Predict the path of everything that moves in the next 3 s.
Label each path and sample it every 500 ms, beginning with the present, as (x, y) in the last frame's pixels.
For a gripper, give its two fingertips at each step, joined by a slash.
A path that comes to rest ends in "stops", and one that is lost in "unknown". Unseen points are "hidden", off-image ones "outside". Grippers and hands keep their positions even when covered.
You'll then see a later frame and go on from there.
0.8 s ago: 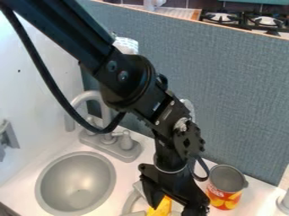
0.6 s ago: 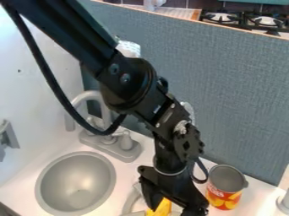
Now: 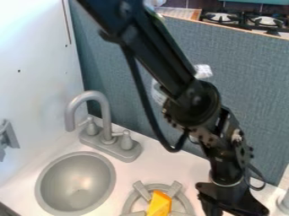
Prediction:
orange peach can: hidden (225, 187) (224, 187) (213, 176) (189, 161) (168, 150) (165, 148)
black robot gripper: (214, 214)/(252, 214) (243, 213)/(279, 214) (246, 208)/(279, 213) (237, 196)/(267, 200) (210, 179)/(238, 182) (184, 163)/(211, 166) (180, 157)/(206, 161)

